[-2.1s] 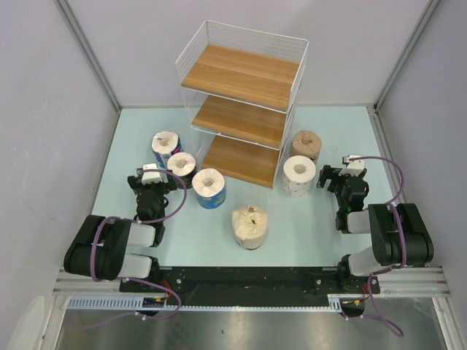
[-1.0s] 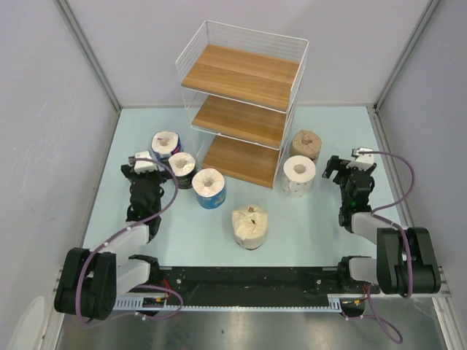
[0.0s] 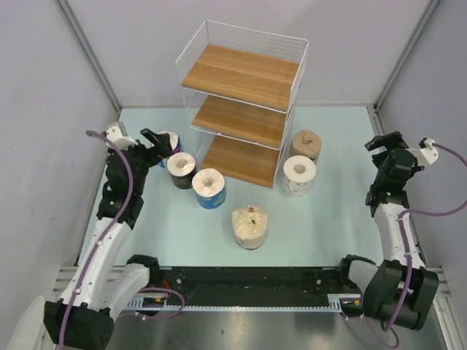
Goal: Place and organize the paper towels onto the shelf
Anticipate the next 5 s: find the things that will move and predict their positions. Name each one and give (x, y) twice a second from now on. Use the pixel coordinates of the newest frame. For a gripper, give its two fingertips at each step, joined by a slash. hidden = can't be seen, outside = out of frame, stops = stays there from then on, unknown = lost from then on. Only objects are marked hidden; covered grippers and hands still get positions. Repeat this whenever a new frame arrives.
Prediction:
black-wrapped paper roll: (182, 171) (182, 171) (182, 171) (182, 171) (182, 171) (182, 171) (181, 167) (180, 156) (183, 139) (192, 125) (203, 120)
robot's left gripper: (145, 145)/(166, 134) (150, 156)/(172, 146) (159, 167)/(179, 157) (163, 171)/(181, 160) (165, 173)/(180, 164) (169, 170)/(177, 165) (167, 168)/(175, 164) (160, 156)/(169, 152) (166, 136)/(175, 134) (171, 119)/(179, 117) (187, 117)/(196, 115)
robot's right gripper: (377, 137)/(393, 157) (359, 148)/(372, 168) (338, 161)/(356, 178) (340, 161)/(358, 178) (338, 162)/(358, 178) (338, 162)/(357, 179) (338, 163)/(357, 179) (338, 164)/(357, 181) (339, 164)/(359, 181) (340, 166)/(359, 183) (342, 167)/(361, 184)

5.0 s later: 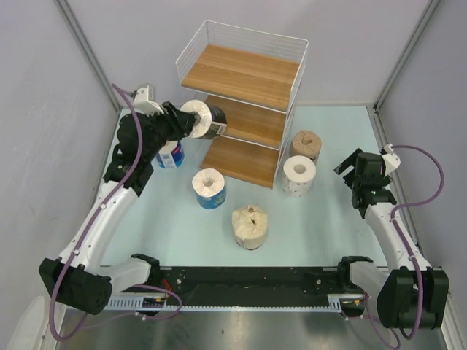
black-wrapped paper roll: (203, 120) (198, 113) (183, 105) (196, 106) (199, 106) (204, 105) stops
three-tier wood and wire shelf: (242, 108) (242, 107) (229, 105) stops
robot's left gripper: (187, 116)/(195, 114) (181, 110)/(189, 107) (166, 103)/(174, 99) (185, 103)/(193, 100) (183, 104)/(192, 100) (183, 99)/(196, 93) (177, 108)/(193, 102) (148, 144)/(163, 130) (148, 149)/(162, 133) (151, 151)/(164, 136) (157, 151)/(164, 143)
robot's right gripper: (343, 167)/(362, 184) (346, 167)/(365, 185) (347, 167)/(366, 184) (347, 167)/(366, 184) (347, 169)/(366, 186) (349, 169)/(368, 187) (350, 169)/(368, 187) (350, 168)/(368, 186) (355, 167)/(373, 186) stops

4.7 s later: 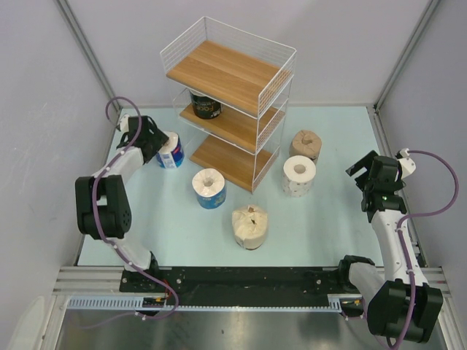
dark blue-wrapped paper roll: (168, 149) (169, 148) (169, 154) (180, 149) (186, 133) (184, 87) (190, 43) (198, 49) stops
robot's left gripper: (153, 153)/(164, 140) (158, 149)/(163, 144) (157, 156)/(161, 152) (166, 160)/(170, 157) (172, 141)/(177, 138) (156, 82)/(161, 80) (178, 45)/(183, 42) (179, 49)/(184, 46) (178, 52)/(184, 49) (175, 54)/(184, 50) (176, 52)/(187, 47)

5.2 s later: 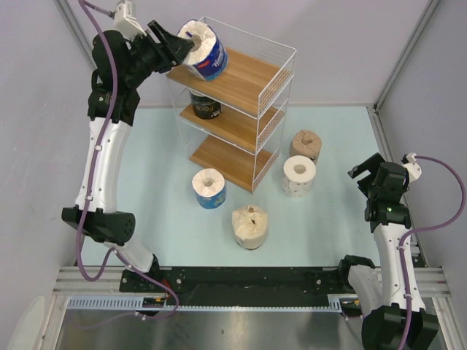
robot's left gripper: (180, 47)/(192, 42) (182, 46)/(196, 40) (180, 47)/(197, 39) (177, 49)/(196, 42) (169, 41)/(187, 36) (164, 91)/(182, 90) (182, 167)/(197, 158) (193, 181)/(210, 173) (192, 187)/(209, 180) (194, 191)/(210, 184) (196, 189)/(208, 184)

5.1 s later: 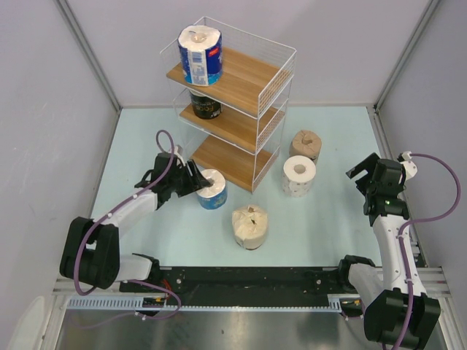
light blue-wrapped paper roll: (211, 189) (211, 189) (208, 150) (207, 105) (213, 85) (219, 75) (220, 73) (222, 72) (229, 69) (249, 66) (250, 66)
robot's left gripper: (196, 189)/(208, 184) (196, 189)/(208, 185) (193, 146)/(203, 145) (185, 96)/(195, 98) (200, 75)/(209, 75) (199, 70)/(209, 70) (199, 69)/(210, 69) (197, 67)/(212, 67) (200, 60)/(215, 58) (199, 49)/(214, 48) (178, 44)/(195, 46)
robot's right gripper: (354, 170)/(371, 189) (353, 170)/(371, 189) (352, 170)/(369, 189) (353, 169)/(370, 188) (356, 169)/(373, 189) (356, 170)/(373, 189) (356, 170)/(374, 189) (357, 170)/(374, 190) (358, 171)/(375, 190) (358, 171)/(375, 190) (368, 129)/(385, 149)

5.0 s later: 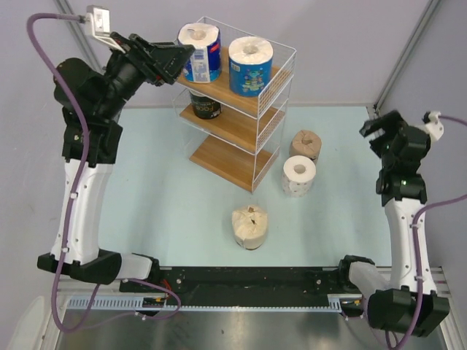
robot's left gripper: (174, 43)/(192, 44) (151, 33)/(171, 29) (144, 31)/(165, 27) (143, 34)/(165, 31) (149, 42)/(171, 39) (161, 42)/(183, 41) (165, 53)/(186, 52) (157, 50)/(180, 50) (147, 92)/(171, 94) (192, 171)/(210, 174) (220, 200)/(239, 206)
robot's right gripper: (368, 122)/(385, 141) (350, 15)/(378, 30) (291, 34)/(324, 37) (280, 48)/(313, 48) (277, 50)/(310, 49) (274, 52)/(306, 50) (270, 50)/(303, 47) (272, 46)/(306, 43) (330, 70)/(365, 76) (334, 134)/(361, 145) (332, 143)/(358, 155)

